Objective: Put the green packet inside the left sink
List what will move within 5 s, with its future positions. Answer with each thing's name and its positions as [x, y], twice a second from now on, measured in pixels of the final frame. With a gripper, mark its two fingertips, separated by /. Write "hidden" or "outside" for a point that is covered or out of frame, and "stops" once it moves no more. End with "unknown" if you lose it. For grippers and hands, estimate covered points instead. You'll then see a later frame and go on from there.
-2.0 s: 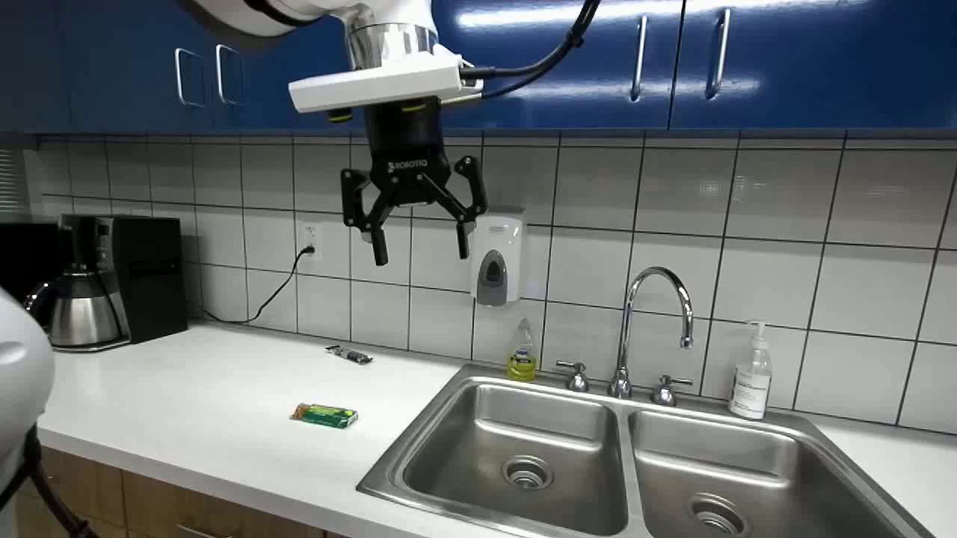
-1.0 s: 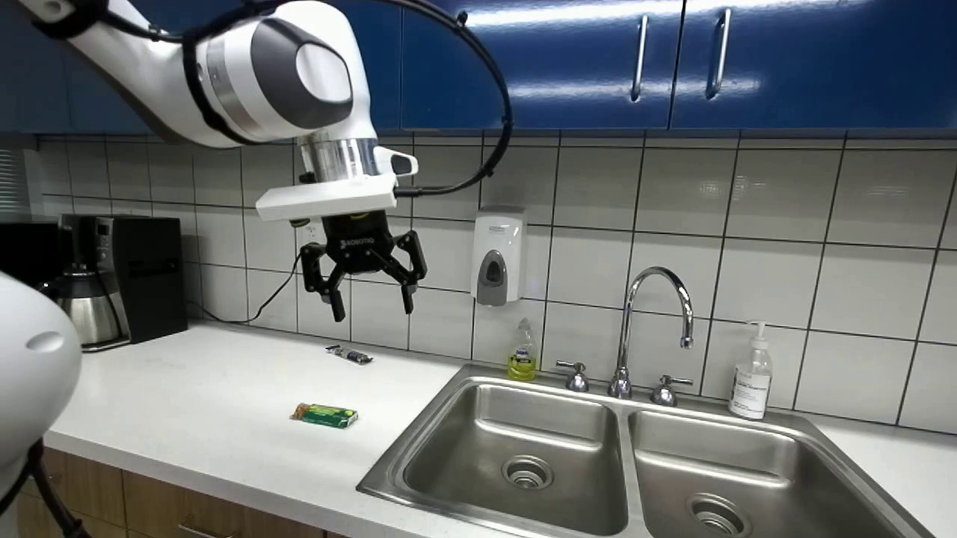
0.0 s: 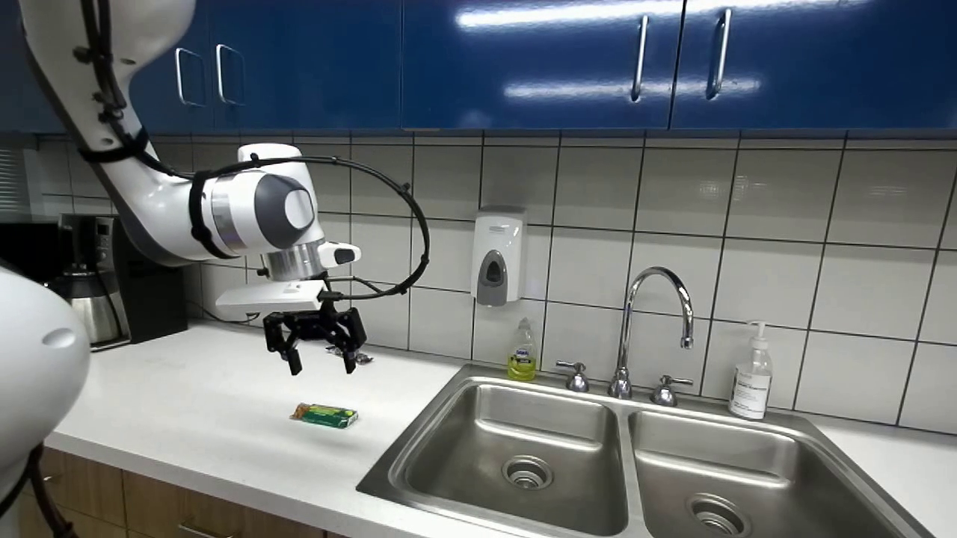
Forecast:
gripper: [351, 369]/[300, 372] [338, 384]/[292, 382] [335, 384]/[290, 382] [345, 385]/[299, 384] [350, 393]/[305, 392] [350, 393]/[305, 392] [350, 393]/[303, 394] [350, 394]/[300, 401] [347, 394]/[301, 406] [340, 396]/[301, 410] [338, 396]/[306, 410]

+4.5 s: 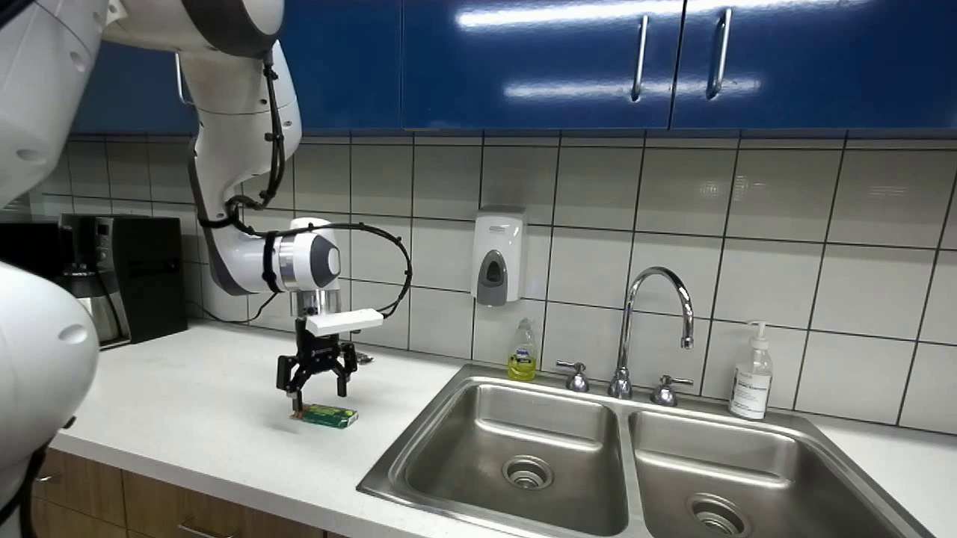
green snack packet: [325, 415] [325, 415] [325, 415] [325, 415] [325, 415] [325, 415] [325, 406] [325, 396] [323, 385] [329, 375] [369, 374]
gripper: [340, 396]/[301, 410] [337, 396]/[305, 410] [337, 399]/[309, 413] [335, 406]/[307, 420] [335, 409]/[310, 422] [331, 414]/[319, 421] [331, 415]/[319, 421] [331, 403]/[320, 409] [327, 382]/[314, 388] [334, 372]/[316, 375] [372, 363]/[352, 364]

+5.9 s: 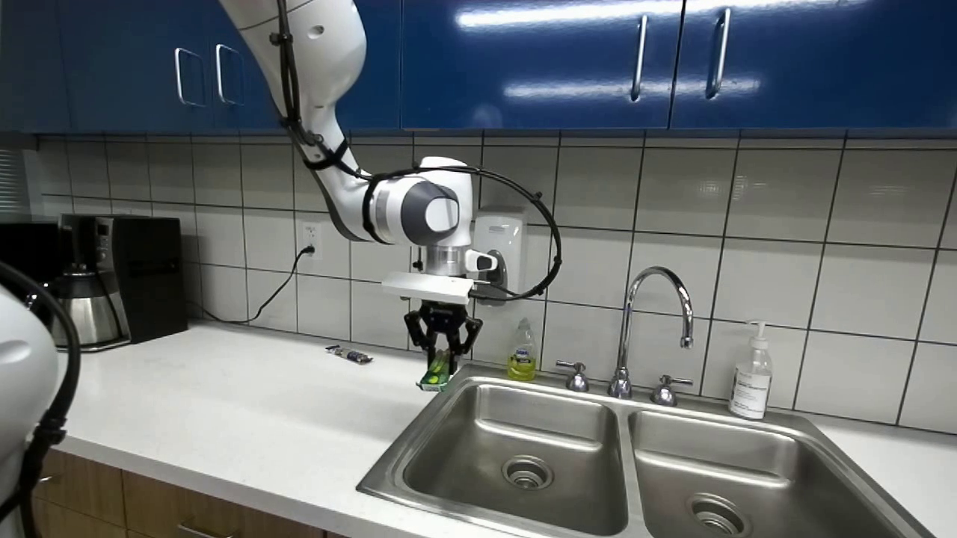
green snack packet: [438, 372] [468, 396] [489, 423] [488, 458] [486, 484] [487, 494] [491, 497] stops
gripper: [453, 372]/[433, 370] [484, 397]/[467, 392] [503, 426]/[487, 420] [504, 460]/[489, 455] [500, 489]/[485, 483] [496, 502]/[480, 496] [495, 510]/[477, 502] [507, 497]/[470, 482] [508, 454]/[471, 440] [492, 402]/[453, 390] [431, 379]/[389, 371]

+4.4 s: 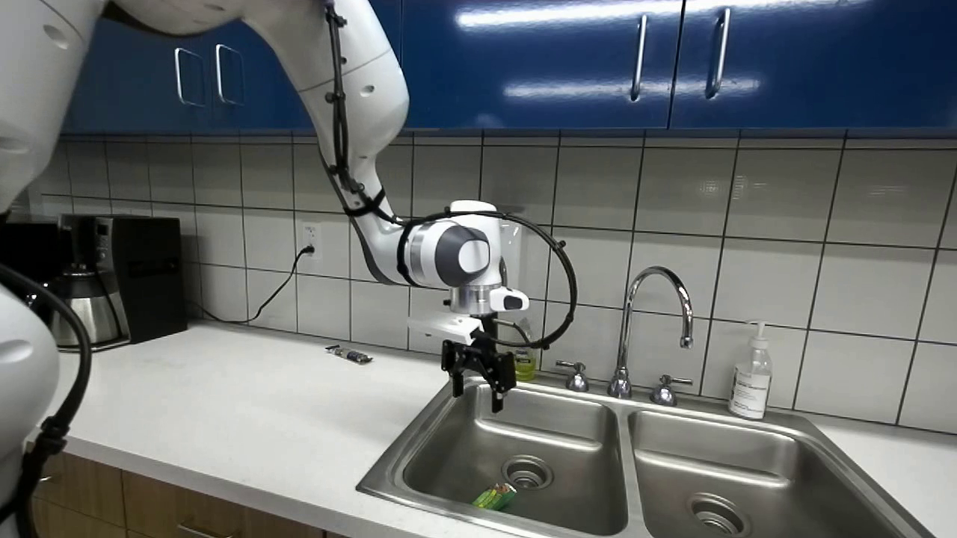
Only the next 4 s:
gripper: [498, 411]/[460, 398] [445, 381]/[404, 373] [386, 376]/[342, 370] [367, 375]/[320, 370] stops

